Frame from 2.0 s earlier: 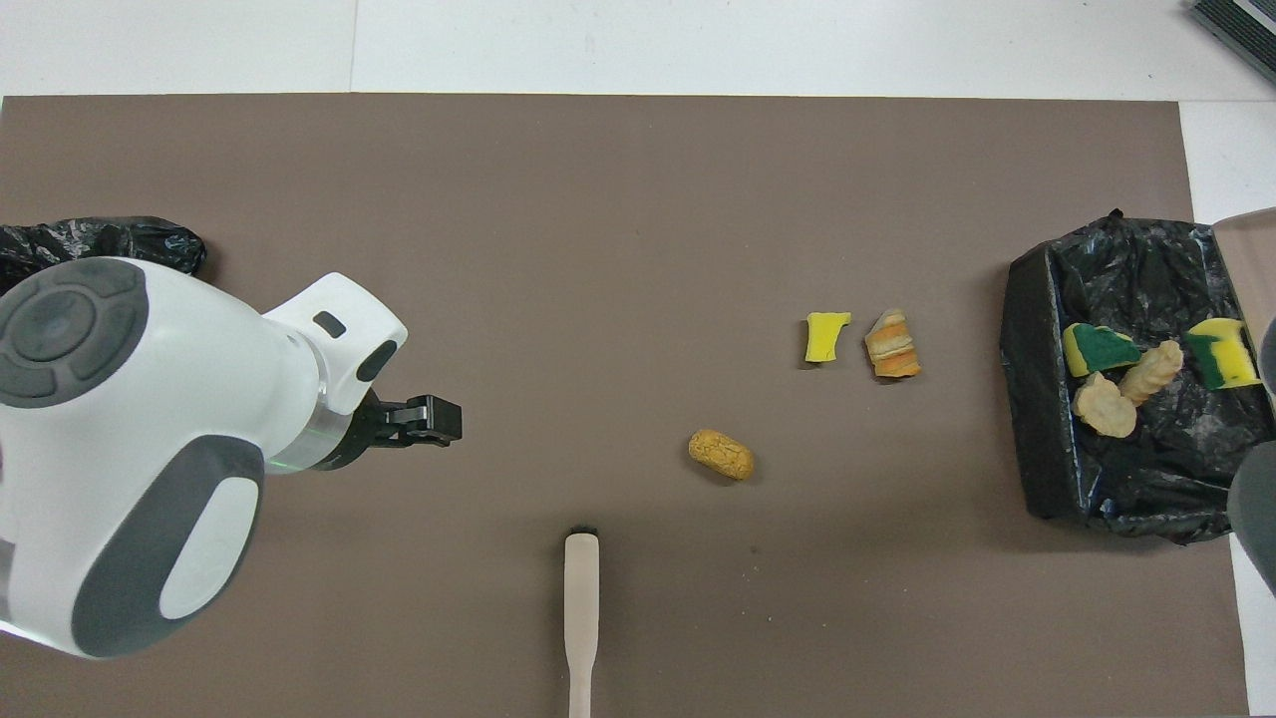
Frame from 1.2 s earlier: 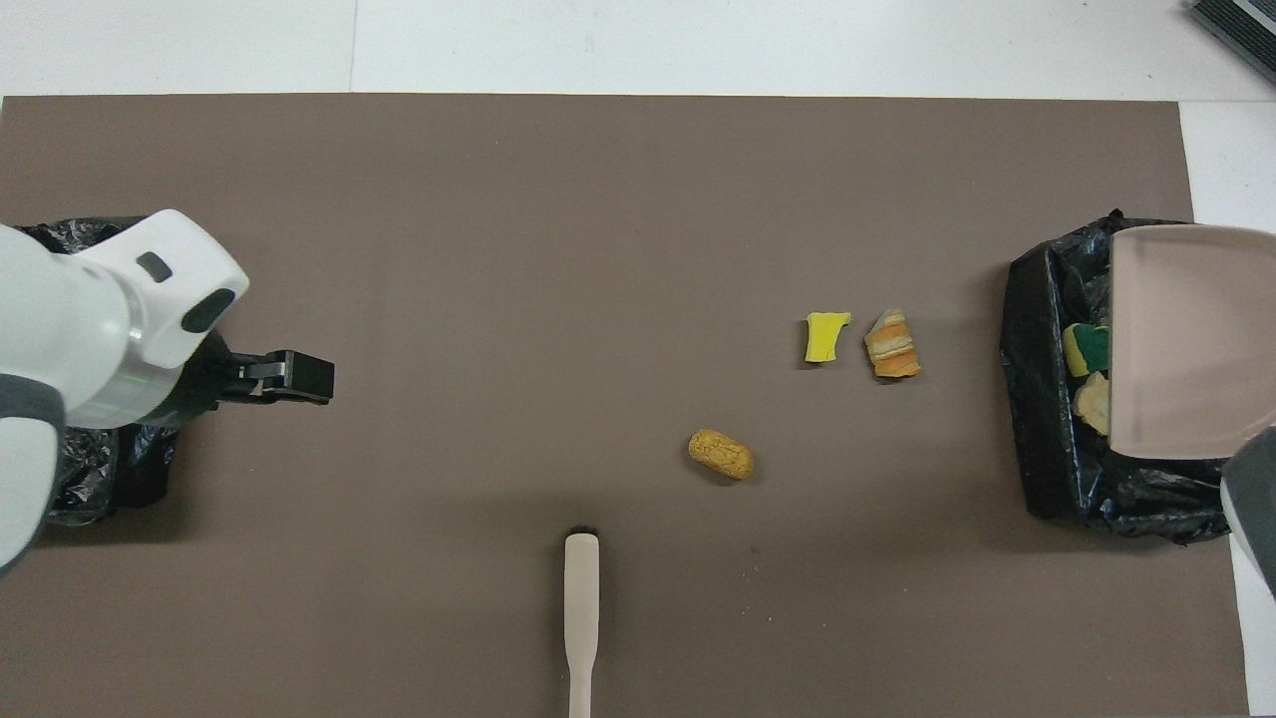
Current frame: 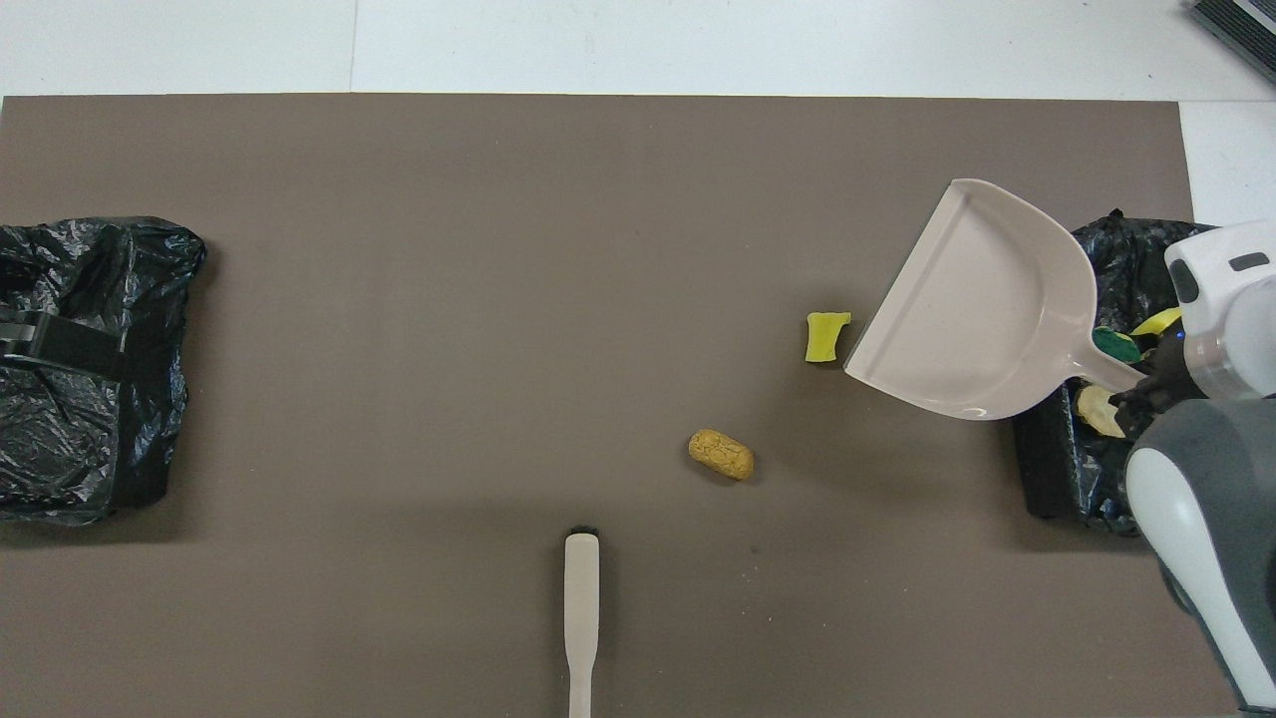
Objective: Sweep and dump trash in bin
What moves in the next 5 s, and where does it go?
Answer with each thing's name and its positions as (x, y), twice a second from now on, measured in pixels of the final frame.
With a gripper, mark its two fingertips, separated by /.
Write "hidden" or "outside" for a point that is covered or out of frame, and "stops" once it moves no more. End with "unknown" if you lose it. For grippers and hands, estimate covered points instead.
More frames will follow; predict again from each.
beige dustpan: (997, 311) (963, 277) (823, 281) (700, 290) (606, 297) stops
robot's left gripper: (108, 365)/outside (102, 366)/outside (101, 366)/outside (98, 365)/outside (102, 365)/outside (106, 366)/outside (108, 366)/outside (108, 366)/outside (108, 366)/outside (167, 357)/(46, 336) (352, 357)/(245, 344)
robot's right gripper: (1134, 374)/(1119, 400) (1044, 400)/(1016, 412) (862, 403)/(834, 406) (697, 413)/(670, 410) (599, 405)/(575, 401) (608, 391)/(563, 387) (621, 390)/(544, 393) (632, 466)/(549, 471) (631, 566)/(547, 567) (628, 662)/(546, 664) (629, 705)/(550, 705)

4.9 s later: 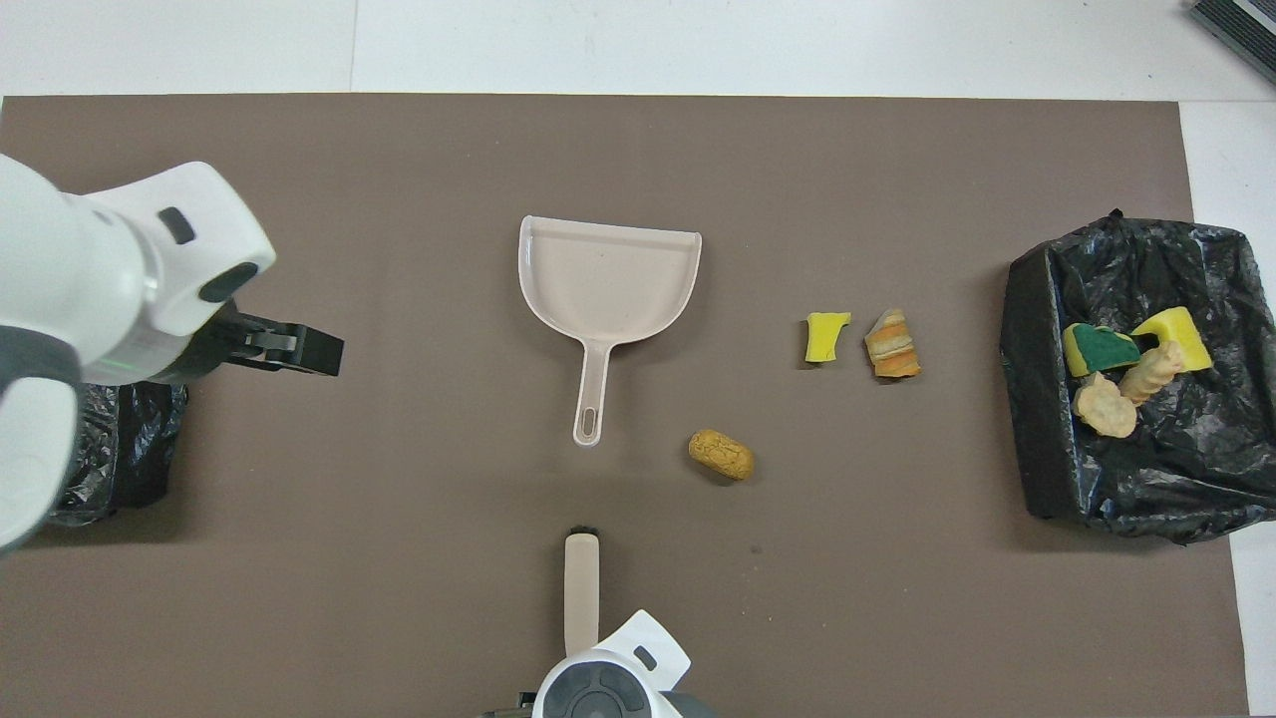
beige dustpan: (606, 299) (606, 299) (606, 299) (606, 299) (606, 299) (606, 298) (589, 291) (570, 291) (546, 337) (534, 375) (538, 399)
beige hand brush: (580, 634) (580, 634) (582, 634) (621, 635) (712, 616) (812, 556) (898, 468) (973, 393) (929, 399) (855, 423) (786, 453)
small yellow sponge piece: (825, 337) (825, 337) (825, 337) (825, 337) (825, 337) (825, 337) (825, 337) (825, 337) (825, 337) (780, 345) (724, 361)
striped croissant piece: (891, 345) (891, 345) (891, 345) (891, 345) (891, 345) (891, 345) (891, 345) (891, 345) (873, 351) (811, 369) (748, 395)
robot's left gripper: (318, 359)/(208, 343) (486, 351)/(396, 341) (588, 358)/(510, 351) (618, 370)/(543, 365) (629, 396)/(560, 389) (606, 397)/(582, 395) (570, 386)/(546, 380) (490, 376)/(471, 358) (424, 380)/(417, 355) (410, 394)/(409, 368) (420, 418)/(419, 392)
robot's right gripper: (631, 702)/(551, 702) (611, 705)/(547, 705) (590, 705)/(569, 705) (621, 706)/(600, 705) (723, 695)/(700, 693) (827, 625)/(803, 624) (927, 521)/(905, 526) (1004, 435)/(983, 442) (952, 436)/(932, 442) (873, 465)/(854, 468) (796, 499)/(777, 500)

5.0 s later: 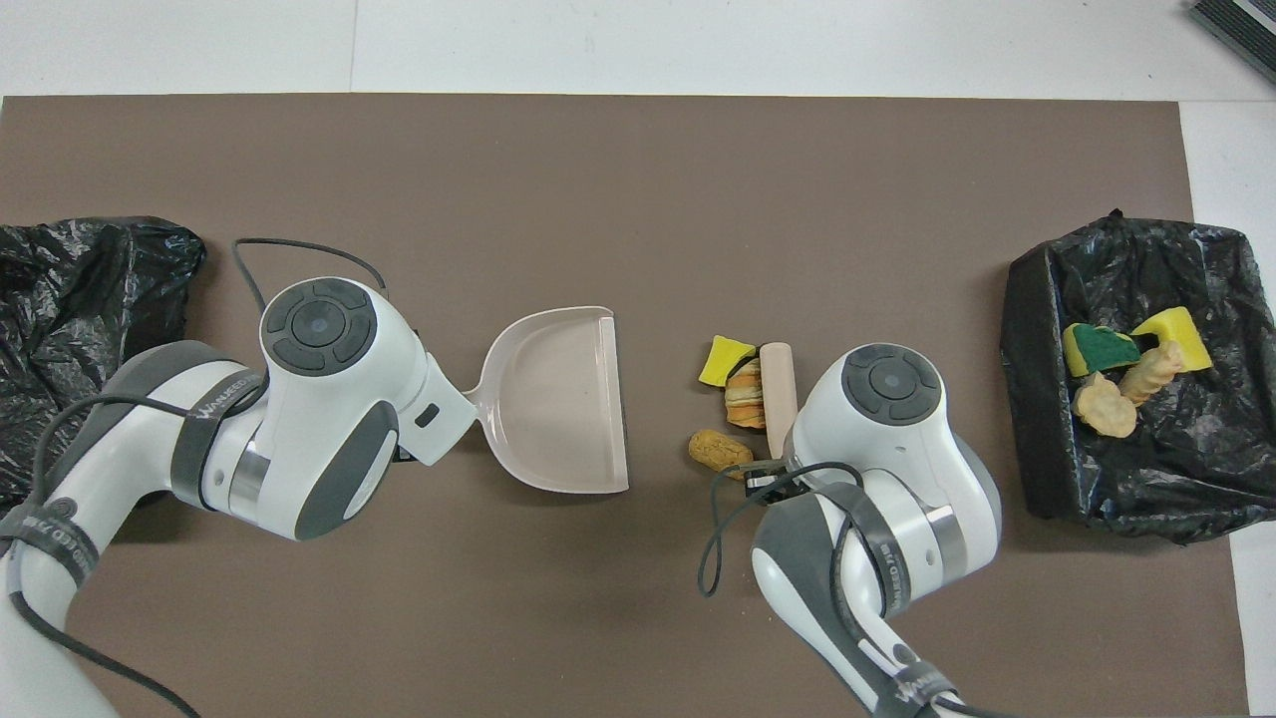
beige hand brush: (786, 453) (712, 479) (635, 470) (563, 455) (628, 465) (746, 439) (681, 447) (612, 457) (647, 431) (684, 406) (654, 408)
small yellow sponge piece: (724, 361) (656, 371) (632, 367) hidden (648, 353) (650, 353) hidden hidden (634, 361) (634, 361) (618, 364)
striped croissant piece: (748, 395) (676, 421) (640, 417) hidden (616, 385) (626, 381) (608, 377) (588, 373) (576, 375) (574, 375) (564, 377)
brown nugget: (720, 453) (666, 473) (640, 473) hidden (580, 445) (580, 441) (578, 440) (576, 439) (571, 439) stops
robot's right gripper: (796, 499)/(777, 500) (722, 528)/(703, 529) (622, 533)/(603, 531) (553, 516)/(532, 512) (624, 515)/(602, 511) (746, 488)/(725, 487) (687, 491)/(667, 490) (617, 505)/(597, 504) (639, 489)/(618, 487) (705, 452)/(685, 453) (651, 456)/(632, 458)

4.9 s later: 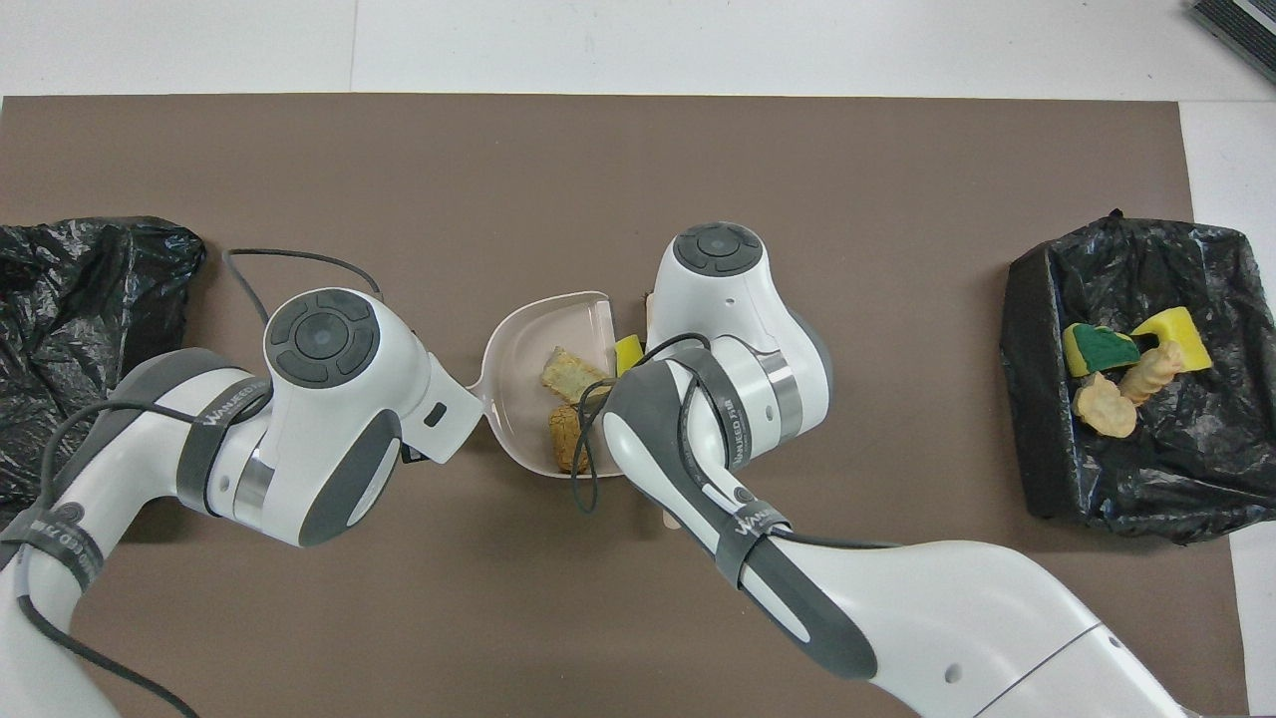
beige dustpan: (540, 387) (540, 387) (538, 386) (515, 379) (453, 358) (309, 334) (136, 324) (34, 347) (0, 358) hidden hidden
beige hand brush: (666, 405) (623, 417) (625, 426) (650, 474) hidden hidden hidden hidden hidden (586, 604) (586, 604)
small yellow sponge piece: (632, 359) (585, 377) (567, 386) (544, 384) (483, 362) (345, 337) (168, 330) (47, 354) (4, 362) (35, 369) (54, 378)
striped croissant piece: (574, 375) (539, 381) (524, 383) (502, 376) (439, 350) (295, 327) (111, 322) hidden hidden (38, 321) (32, 333)
brown nugget: (568, 439) (550, 440) (546, 442) (521, 437) (454, 415) (314, 396) (140, 397) (34, 420) (0, 429) (19, 428) (20, 429)
robot's left gripper: (425, 416)/(422, 391) (425, 417)/(421, 393) (424, 417)/(421, 392) (406, 405)/(405, 380) (333, 361)/(335, 335) (155, 340)/(157, 313) outside outside outside outside outside
robot's right gripper: (676, 450)/(657, 451) (601, 477)/(581, 478) (641, 471)/(622, 472) (668, 506)/(646, 507) (653, 608)/(630, 610) (614, 648)/(592, 649) (598, 655)/(577, 655) (613, 662)/(560, 666) (625, 605)/(542, 617) (750, 469)/(665, 500) (929, 378)/(838, 410)

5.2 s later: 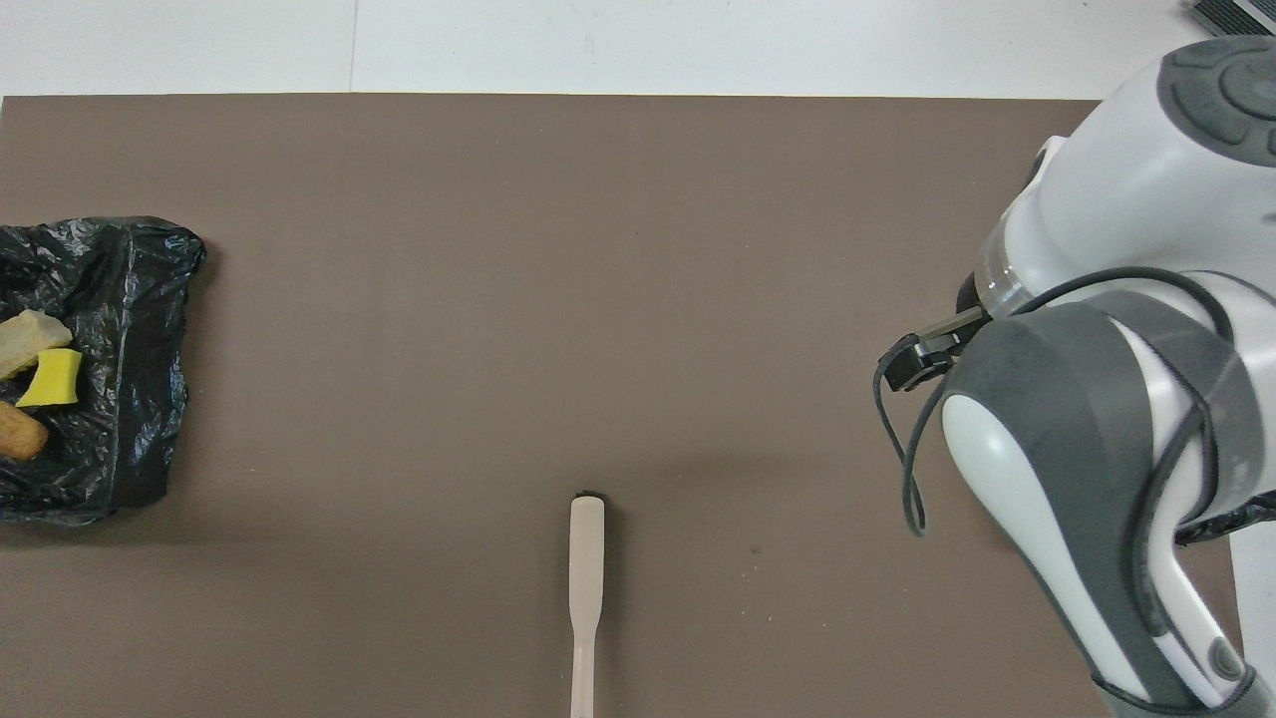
beige dustpan: hidden (0, 379) (55, 305) (174, 288) (347, 271) (463, 271) (546, 276) (584, 283) (609, 291) (603, 287) (596, 289)
robot's left gripper: outside outside outside (18, 351)/(4, 321) (253, 362)/(231, 341) (425, 375)/(399, 366) (531, 378)/(505, 373) (576, 384)/(551, 379) (610, 389)/(585, 386) (599, 378)/(574, 375) (601, 378)/(554, 374)
robot's right gripper: (1006, 340)/(911, 375) (1142, 307)/(1040, 335) (1250, 311)/(1141, 324) (1214, 325)/(1103, 325) (1197, 343)/(1087, 342) (1185, 344)/(1076, 343) (1193, 343)/(1085, 340) stops

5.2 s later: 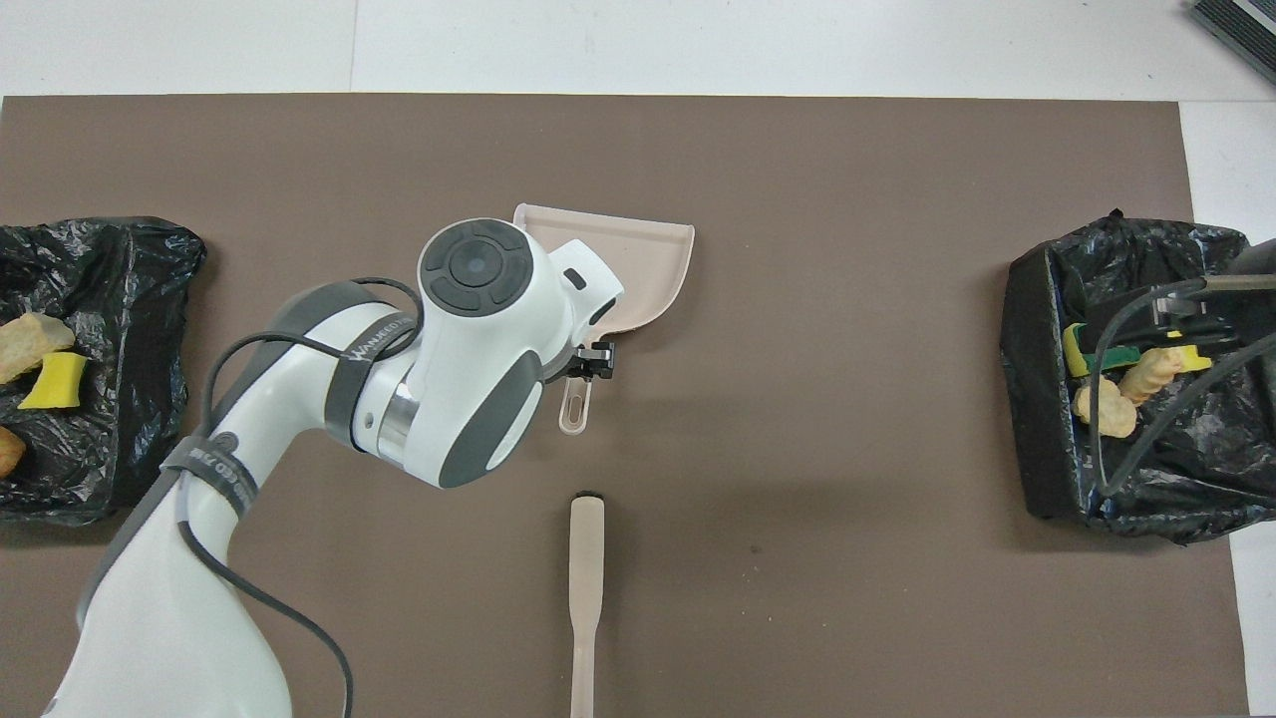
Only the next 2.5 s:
robot's left gripper: (583, 369)/(524, 366) (456, 314)/(370, 315) (267, 335)/(167, 335) (141, 408)/(21, 408) (126, 400)/(3, 397) (121, 382)/outside

